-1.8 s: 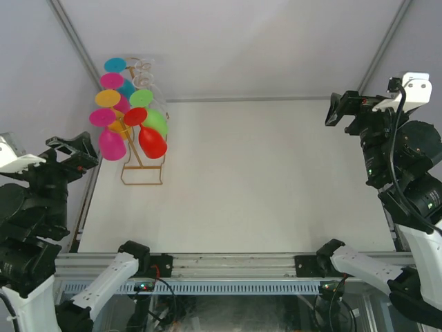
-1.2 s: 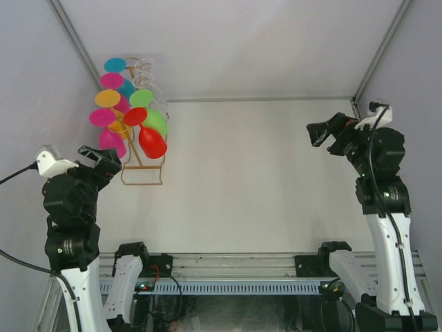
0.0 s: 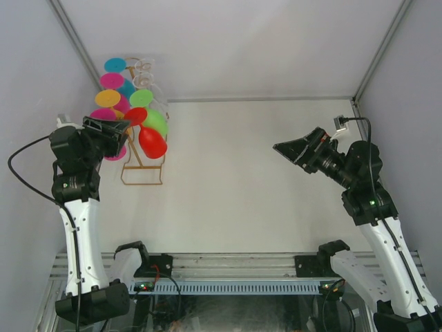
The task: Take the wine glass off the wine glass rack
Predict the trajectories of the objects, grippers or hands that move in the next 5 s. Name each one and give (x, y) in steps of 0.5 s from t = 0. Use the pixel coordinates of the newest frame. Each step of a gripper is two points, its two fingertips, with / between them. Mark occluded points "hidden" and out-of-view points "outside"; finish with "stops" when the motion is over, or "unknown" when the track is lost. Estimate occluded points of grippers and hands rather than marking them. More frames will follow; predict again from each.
red plastic wine glass: (148, 136) (148, 136) (148, 136) (148, 133) (148, 131) (147, 132) (148, 133) (150, 131) (155, 130) (180, 139) (224, 165)
robot's left gripper: (126, 133)/(128, 121) (124, 132)/(125, 121) (129, 132)/(131, 120) (132, 130)/(133, 123) (133, 128)/(133, 126) (132, 125)/(132, 125) (133, 125)/(133, 125) (132, 120)/(132, 120) (137, 119)/(137, 119) (165, 128)/(165, 128) (217, 162)/(217, 162)
robot's right gripper: (276, 145)/(286, 152) (278, 146)/(289, 154) (282, 145)/(293, 155) (291, 144)/(302, 156) (298, 145)/(308, 158) (302, 145)/(312, 159) (305, 146)/(315, 161) (307, 146)/(316, 162) (308, 146)/(317, 162) (296, 146)/(305, 156) (272, 159)/(276, 162)

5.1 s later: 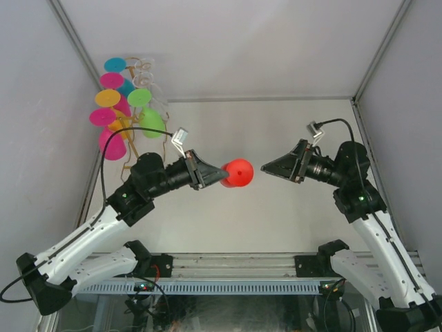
red plastic wine glass: (237, 173) (244, 178) (248, 183) (251, 183) (250, 180) (227, 173) (232, 192) (238, 211) (238, 218) stops
robot's left gripper: (227, 172)/(227, 172) (234, 178)/(234, 178) (236, 181)/(237, 181) (248, 190)/(249, 191) (255, 194)/(255, 194) (234, 202)/(234, 202) (223, 227)/(223, 227) (221, 247)/(221, 247) stops
robot's right gripper: (263, 167)/(267, 169) (253, 175)/(256, 176) (254, 173)/(254, 173) (257, 175)/(257, 175) (258, 176)/(259, 175) (280, 160)/(290, 153) (287, 170)/(298, 157) (253, 182)/(257, 180) (249, 197)/(249, 194) (248, 202)/(247, 199) (246, 201)/(245, 199)

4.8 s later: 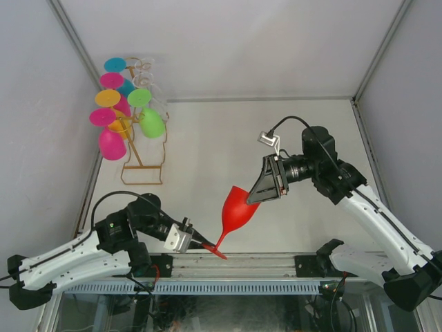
red plastic wine glass: (236, 216) (238, 216) (238, 214) (248, 197) (265, 177) (264, 163) (247, 159) (244, 156) stops
robot's left gripper: (217, 249)/(217, 249) (217, 247)/(217, 247) (218, 242)/(217, 244) (211, 206)/(212, 238) (187, 180)/(204, 200) (176, 179)/(195, 184) (170, 180)/(190, 185) (168, 181)/(187, 184) (165, 179)/(185, 181) (158, 174)/(181, 177) (134, 137)/(159, 133)
robot's right gripper: (246, 202)/(246, 200) (244, 201)/(244, 201) (246, 201)/(246, 201) (251, 194)/(251, 194) (274, 167)/(275, 167) (258, 159)/(258, 159) (237, 151)/(237, 151) (233, 152)/(234, 152) (232, 151)/(234, 151) (232, 148)/(235, 146) (245, 150)/(260, 146)

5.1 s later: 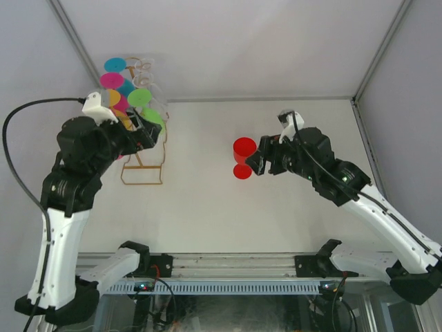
green plastic wine glass: (148, 115) (148, 115) (148, 115) (148, 115) (150, 115) (145, 115) (139, 116) (140, 115) (145, 114) (148, 114) (171, 118)
robot's left gripper: (134, 131)/(159, 126) (119, 107)/(141, 97) (122, 104)/(142, 95) (128, 102)/(143, 94) (131, 103)/(141, 97) (133, 100)/(138, 97) (135, 95)/(135, 95) (139, 97)/(139, 97) (139, 94)/(139, 94) (141, 94)/(141, 94) (164, 104)/(164, 104)
robot's right gripper: (246, 160)/(263, 156) (254, 171)/(268, 168) (260, 170)/(273, 169) (265, 169)/(278, 169) stops

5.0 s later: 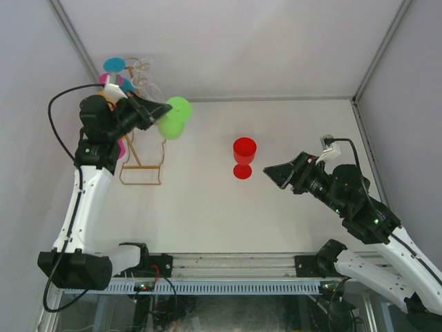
green plastic wine glass: (174, 118) (210, 162) (231, 180) (235, 180) (239, 179) (241, 176) (238, 186) (234, 195) (233, 199) (240, 211) (244, 214)
robot's left gripper: (170, 106)/(170, 106) (211, 165)/(211, 165) (226, 176)/(226, 176) (228, 176)/(228, 176) (230, 186)/(231, 188) (242, 193)/(242, 193) (229, 216)/(229, 216) (222, 232)/(222, 232) (220, 235)/(220, 235) (225, 242)/(225, 242) (224, 240)/(224, 240)
robot's right gripper: (265, 169)/(277, 171) (254, 172)/(262, 170) (237, 182)/(239, 181) (237, 182)/(238, 182) (242, 182)/(243, 182) (244, 185)/(244, 185) (267, 177)/(273, 167) (289, 163)/(304, 156) (270, 165)/(278, 168) (243, 190)/(251, 190) (241, 197)/(244, 196)

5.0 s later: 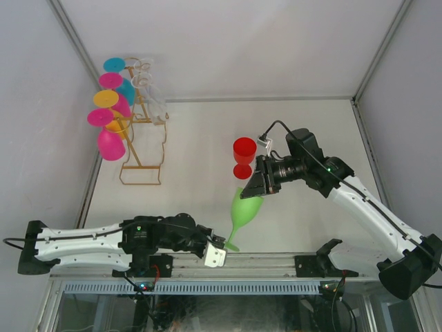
green plastic wine glass: (244, 214) (243, 213) (246, 210) (275, 193) (286, 176) (271, 167) (268, 164) stops
robot's left gripper: (224, 240)/(224, 240) (223, 238)/(223, 238) (222, 228)/(221, 241) (215, 207)/(222, 236) (198, 178)/(221, 189) (184, 178)/(205, 183) (178, 180)/(199, 184) (178, 180)/(199, 184) (179, 180)/(200, 184) (180, 169)/(203, 175) (162, 121)/(187, 123)
robot's right gripper: (241, 197)/(244, 196) (242, 197)/(242, 197) (244, 196)/(244, 196) (273, 181)/(273, 181) (282, 163)/(282, 163) (267, 154)/(267, 154) (262, 153)/(262, 153) (261, 154)/(263, 153) (258, 150)/(262, 150) (269, 140)/(276, 139) (278, 157)/(294, 157)

